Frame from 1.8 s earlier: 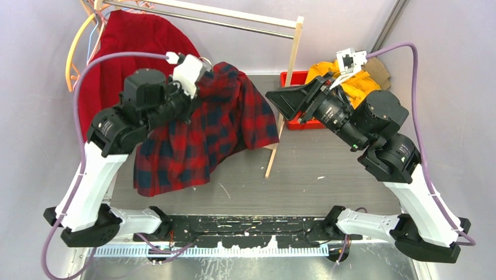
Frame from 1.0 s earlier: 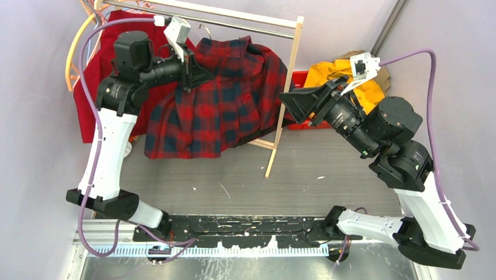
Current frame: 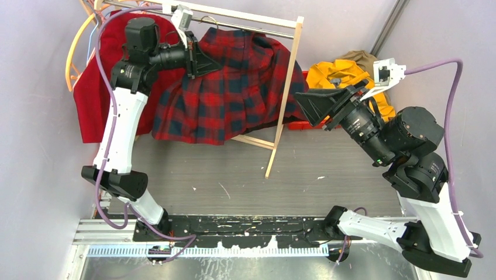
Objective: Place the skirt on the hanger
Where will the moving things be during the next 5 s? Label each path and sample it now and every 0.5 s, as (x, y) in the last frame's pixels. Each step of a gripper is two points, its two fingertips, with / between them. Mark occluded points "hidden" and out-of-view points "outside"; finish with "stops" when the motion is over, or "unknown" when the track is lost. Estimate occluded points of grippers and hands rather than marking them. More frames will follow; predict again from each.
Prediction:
red and navy plaid skirt on hanger: (225, 87) (225, 84) (222, 110) (220, 139) (219, 146) (221, 149) (222, 150) (222, 151) (220, 147) (221, 138) (224, 128)
wooden clothes rack: (208, 84) (208, 84) (208, 86) (209, 91) stops
robot's left gripper: (220, 63)/(221, 64) (219, 59)/(219, 61) (216, 97)/(217, 98) (222, 121)/(222, 123) (227, 128)/(228, 130) (234, 134)/(234, 135) (234, 135)/(235, 136) (237, 134)/(238, 136) (234, 133)/(235, 134) (232, 102)/(232, 104) (232, 99)/(232, 101)
robot's right gripper: (292, 92)/(304, 89) (284, 92)/(297, 88) (249, 87)/(263, 80) (228, 89)/(239, 78) (238, 93)/(249, 81) (229, 92)/(239, 83) (239, 91)/(244, 86) (246, 91)/(251, 87) (262, 88)/(268, 84) (298, 90)/(307, 85) (296, 88)/(305, 82)

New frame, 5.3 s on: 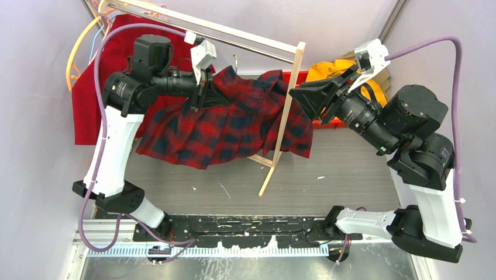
red and navy plaid skirt on hanger: (226, 121) (228, 119) (234, 112) (236, 108) (225, 105) (205, 94) (196, 86) (191, 79) (184, 82) (185, 80) (185, 68)
wooden clothes rack: (209, 94) (209, 94) (209, 94) (209, 94) (207, 95) (208, 95) (208, 94) (209, 94) (211, 91) (207, 80) (204, 63)
plain red skirt: (132, 77) (132, 77) (132, 77) (132, 77) (129, 77) (126, 77) (130, 77) (136, 77) (137, 79) (127, 74) (123, 69)
robot's left gripper: (230, 99)/(231, 101) (229, 97)/(230, 99) (232, 89)/(232, 90) (233, 84)/(233, 85) (223, 84)/(224, 85) (200, 72)/(202, 73) (172, 58)/(174, 59) (163, 56)/(168, 57) (156, 68)/(181, 70) (165, 91)/(188, 95) (174, 103)/(196, 108)
robot's right gripper: (290, 89)/(299, 83) (290, 89)/(299, 83) (290, 89)/(299, 83) (288, 91)/(297, 85) (288, 93)/(297, 87) (284, 94)/(293, 88) (282, 100)/(292, 94) (277, 127)/(287, 124) (279, 139)/(285, 138) (275, 119)/(280, 119) (274, 94)/(279, 95)

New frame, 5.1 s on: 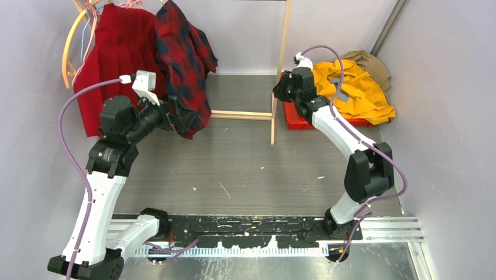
plain red skirt: (122, 67) (130, 65) (136, 65) (133, 65) (132, 67) (129, 68) (125, 67) (121, 65) stops
robot's left gripper: (175, 106)/(197, 111) (181, 112)/(202, 118) (165, 116)/(188, 119) (163, 132)/(185, 133) (179, 155)/(199, 151) (156, 141)/(179, 138) (156, 146)/(177, 143) (160, 140)/(181, 137) stops
robot's right gripper: (275, 90)/(279, 91) (275, 81)/(281, 83) (285, 85)/(303, 91) (290, 111)/(309, 115) (301, 132)/(322, 138) (330, 140)/(350, 152) (330, 139)/(350, 150) (322, 135)/(343, 142) stops

